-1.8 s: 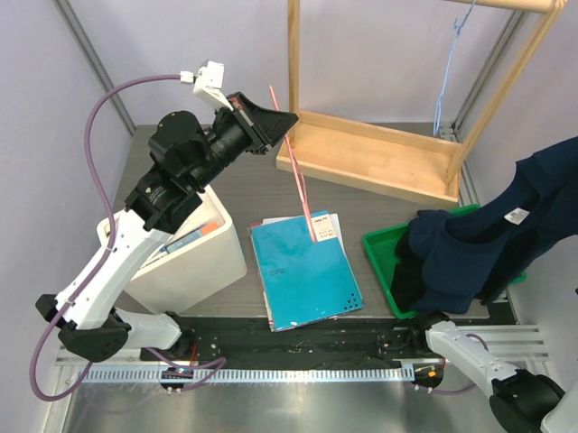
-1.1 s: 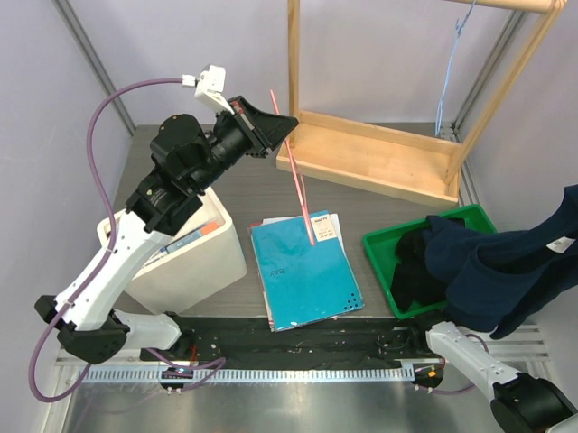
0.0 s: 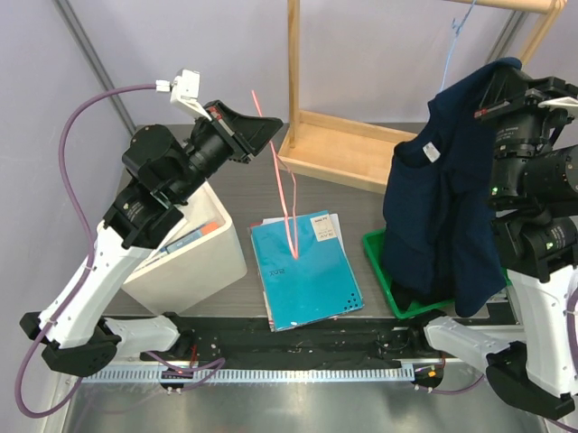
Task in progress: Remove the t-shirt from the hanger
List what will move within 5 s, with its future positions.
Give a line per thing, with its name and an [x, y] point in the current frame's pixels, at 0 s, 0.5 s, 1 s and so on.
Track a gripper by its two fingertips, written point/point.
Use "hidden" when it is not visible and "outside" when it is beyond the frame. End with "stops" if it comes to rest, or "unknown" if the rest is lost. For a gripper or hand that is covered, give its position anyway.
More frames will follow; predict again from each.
navy t-shirt: [452, 194] [466, 198] [437, 182] [433, 176] [477, 196] [486, 211] [468, 252] [449, 264] [444, 263] stops
pink wire hanger: [281, 179] [282, 179] [283, 180] [283, 181] [284, 184] [286, 186] [287, 191] [286, 194] [281, 198] [276, 202] [280, 204]
robot's left gripper: [279, 120]/[279, 120] [281, 123]/[281, 123] [282, 125]/[282, 125] [282, 127]/[282, 127] [284, 129]/[284, 129] [287, 134]/[287, 134] [289, 140]/[289, 140] [288, 144]/[288, 144] [284, 145]/[284, 145] [280, 148]/[280, 148] [282, 152]/[282, 152]
robot's right gripper: [509, 63]/[510, 63] [528, 90]/[529, 90] [467, 44]/[467, 44] [491, 45]/[492, 45] [564, 73]/[565, 73] outside [569, 197]/[569, 198] [487, 230]/[487, 231] [441, 242]/[442, 242] [435, 254]/[436, 255] [435, 227]/[454, 256]

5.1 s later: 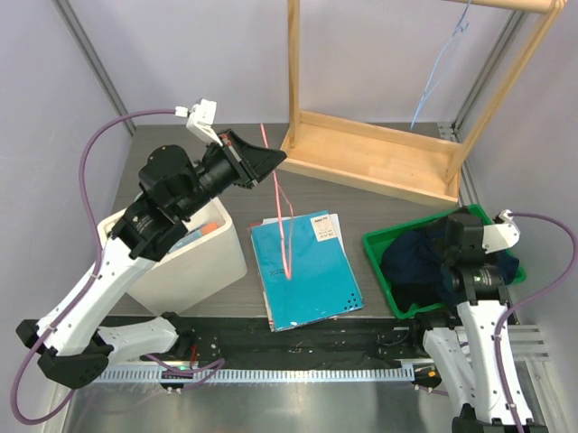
pink wire hanger: [281, 204] [285, 204] [288, 205] [278, 202] [273, 200] [273, 197] [283, 188] [330, 135] [391, 47] [394, 56] [391, 60]
robot's left gripper: [283, 153]/[283, 153] [289, 153]/[289, 153] [294, 154]/[294, 154] [277, 146]/[277, 146] [274, 150]/[275, 150] [275, 149]/[275, 149] [264, 144]/[292, 147] [227, 147]/[257, 147] [257, 191]/[278, 191] [261, 200]/[280, 201] [267, 204]/[284, 206]
robot's right gripper: [437, 226]/[457, 255] [406, 213]/[431, 234] [325, 228]/[349, 231] [319, 208]/[341, 202] [291, 250]/[313, 238] [309, 239]/[318, 234] [319, 230]/[319, 230] [348, 185]/[349, 185] [393, 98]/[394, 98] [398, 103]/[398, 103] [387, 117]/[388, 117]

